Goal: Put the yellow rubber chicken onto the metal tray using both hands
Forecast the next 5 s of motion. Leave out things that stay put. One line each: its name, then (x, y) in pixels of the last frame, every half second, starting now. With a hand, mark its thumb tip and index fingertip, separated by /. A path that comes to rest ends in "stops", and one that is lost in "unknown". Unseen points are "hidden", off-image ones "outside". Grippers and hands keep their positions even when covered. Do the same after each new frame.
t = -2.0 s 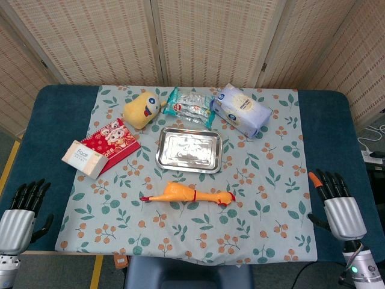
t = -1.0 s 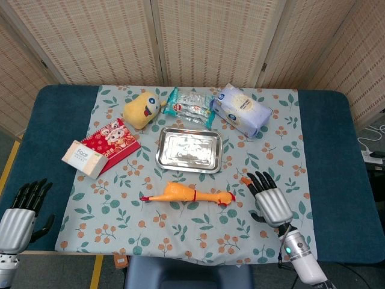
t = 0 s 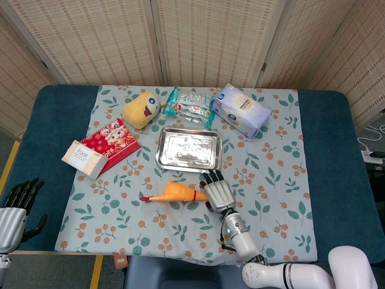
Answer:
yellow rubber chicken: (186, 194) (186, 196) (182, 197) (174, 196) (166, 194) (162, 195) stops
left robot hand: (46, 214)/(43, 182) (47, 215)/(45, 182) (57, 214)/(58, 183) (86, 214)/(94, 184) (117, 212)/(130, 181) (135, 207)/(145, 177) (143, 207)/(152, 183) (147, 206)/(156, 184) (149, 207)/(156, 185) (151, 210)/(158, 184) (154, 207)/(162, 175)
right robot hand: (207, 203)/(202, 182) (204, 204)/(200, 187) (201, 205)/(196, 187) (194, 204)/(189, 186) (187, 203)/(183, 186) (183, 203)/(179, 186) stops

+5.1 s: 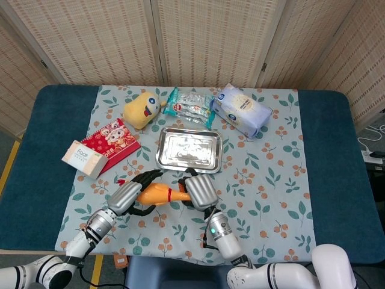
yellow rubber chicken: (163, 194) (163, 194) (164, 194) (165, 194) (171, 189) (185, 166) (192, 148) (190, 153) (190, 157) stops
left robot hand: (155, 206)/(162, 173) (155, 201)/(162, 183) (156, 201)/(163, 183) (155, 204)/(161, 178) (145, 193)/(147, 155) (130, 186)/(129, 149) (124, 186)/(124, 152) (125, 185)/(125, 152) (126, 186)/(127, 154) (121, 191)/(124, 158) (78, 206)/(75, 173)
right robot hand: (183, 202)/(180, 185) (183, 201)/(180, 184) (184, 201)/(180, 184) (185, 201)/(181, 184) (190, 197)/(187, 179) (204, 176)/(202, 159) (210, 160)/(208, 142) (207, 162)/(203, 133) (207, 164)/(200, 127) (215, 170)/(206, 130) (263, 196)/(261, 154)

